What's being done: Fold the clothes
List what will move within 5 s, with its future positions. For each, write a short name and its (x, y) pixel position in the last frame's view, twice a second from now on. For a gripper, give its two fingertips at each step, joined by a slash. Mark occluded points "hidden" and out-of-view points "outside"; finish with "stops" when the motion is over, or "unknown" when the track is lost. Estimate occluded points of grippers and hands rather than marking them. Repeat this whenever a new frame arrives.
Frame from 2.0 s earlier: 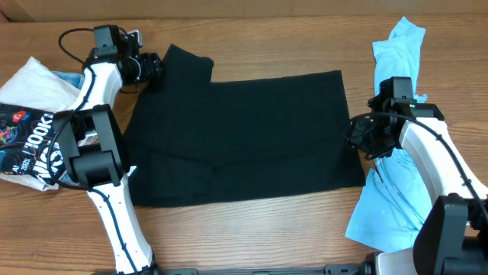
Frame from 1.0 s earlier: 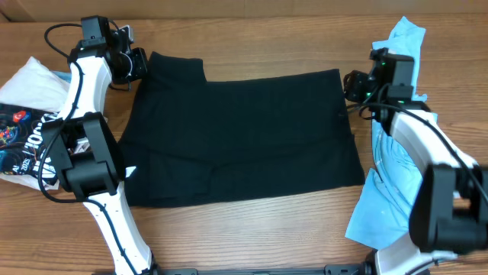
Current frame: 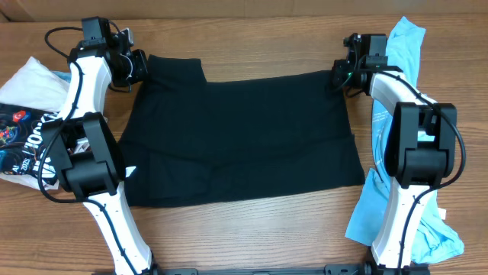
black t-shirt: (234, 137) (237, 141) (240, 148) (242, 163) (243, 167) (242, 168) stops
robot's left gripper: (149, 71)/(149, 71) (148, 79)/(148, 78) (134, 102)/(134, 102) (125, 141)/(125, 141) (132, 179)/(132, 179) (131, 190)/(138, 187) (129, 189)/(139, 185) (122, 154)/(138, 149) (152, 138)/(167, 134) stops
robot's right gripper: (335, 72)/(335, 72) (347, 80)/(347, 80) (367, 102)/(367, 102) (370, 124)/(370, 124) (368, 133)/(368, 133) (363, 144)/(371, 146) (359, 143)/(375, 145) (372, 135)/(394, 142) (350, 150)/(373, 156) (343, 162)/(367, 170) (337, 167)/(350, 170)

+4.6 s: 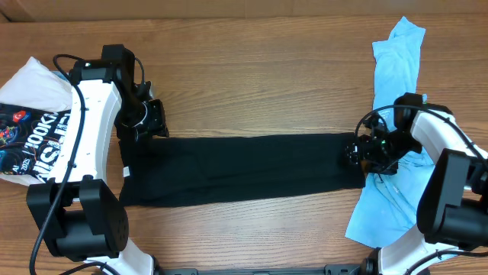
black t-shirt: (240, 169) (239, 169) (262, 164) (239, 170) (236, 170) (236, 170) (237, 170) (238, 171) stops
robot's left gripper: (153, 139)/(168, 135) (153, 140)/(168, 135) (153, 140)/(168, 136) (153, 140)/(168, 136) (153, 141)/(168, 137) (153, 142)/(168, 137) (153, 142)/(168, 137) (153, 142)/(168, 137) (153, 141)/(168, 137) (150, 150)/(171, 144) (150, 169)/(174, 164)
robot's right gripper: (340, 163)/(365, 171) (341, 169)/(346, 170) (368, 146)/(369, 147) (288, 156)/(290, 155) (269, 167)/(282, 160) (263, 167)/(276, 161) (256, 174)/(271, 167) (262, 173)/(265, 171) (265, 183)/(274, 179) (255, 184)/(265, 179) (286, 138)/(303, 133)

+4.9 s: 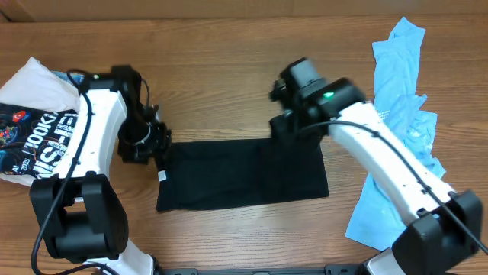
black t-shirt: (240, 173) (241, 173) (242, 173) (185, 156) (172, 145) (196, 148) (212, 151) (213, 151) (213, 151) (228, 151) (243, 151)
robot's left gripper: (149, 162)/(172, 157) (160, 175)/(180, 172) (175, 173)/(176, 173) (125, 145)/(125, 145) (132, 124)/(132, 124) (204, 120)/(204, 120) (215, 129)/(218, 129) (215, 129)/(223, 129) (191, 96)/(202, 97) (176, 121)/(186, 122) (171, 169)/(173, 169)
robot's right gripper: (274, 141)/(290, 135) (303, 133)/(320, 131) (303, 133)/(320, 131) (318, 132)/(337, 131) (320, 128)/(340, 128) (320, 128)/(340, 128) (320, 130)/(341, 130) (320, 130)/(341, 130) (269, 142)/(284, 137) (219, 170)/(233, 164) (254, 158)/(271, 152)

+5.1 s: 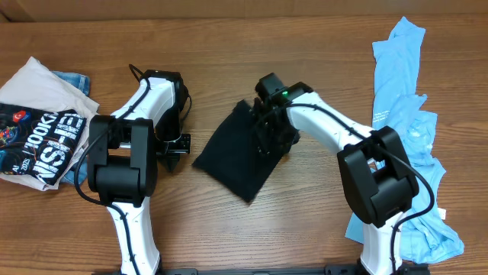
black t-shirt: (246, 150) (249, 147) (252, 144) (236, 135) (207, 120) (131, 112) (58, 114) (41, 120) (35, 124) (27, 131) (27, 131)
robot's left gripper: (171, 172)/(172, 172) (184, 109)/(207, 108) (226, 101)/(248, 106) (246, 116)/(258, 118) (240, 124)/(241, 124) (119, 82)/(119, 82) (35, 89)/(36, 89) (13, 95)/(13, 95) outside/(3, 101) outside (4, 107)/(37, 83)
robot's right gripper: (262, 152)/(279, 146) (277, 123)/(298, 115) (282, 114)/(307, 105) (284, 117)/(308, 109) (291, 113)/(315, 106) (302, 109)/(327, 104) (303, 111)/(328, 107) (304, 114)/(328, 109) (304, 114)/(328, 109) (303, 112)/(328, 108) (290, 101)/(327, 95)

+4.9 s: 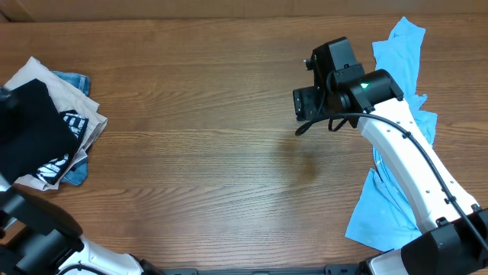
robot's left gripper: outside/(14, 93) (116, 72)/(154, 67) (145, 91)/(183, 95) (119, 109)/(167, 120) (116, 145)/(164, 155) (117, 153)/(165, 163) stops
robot's right gripper: (298, 107)/(328, 101) (279, 83)/(315, 78) (330, 90)/(367, 97) (351, 111)/(394, 115) (357, 161)/(399, 166) (356, 162)/(398, 167) (358, 172)/(400, 177) (355, 157)/(394, 157) (346, 156)/(385, 153) stops

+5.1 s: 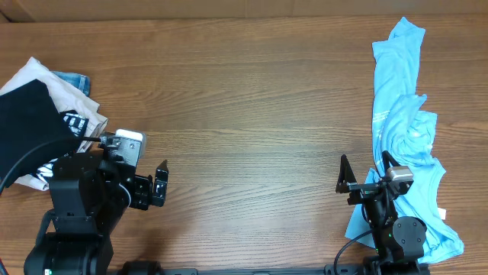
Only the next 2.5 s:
robot's left gripper: (117, 154)/(165, 164) (125, 163)/(171, 173) (137, 152)/(180, 159) (142, 158)/(183, 165) stops

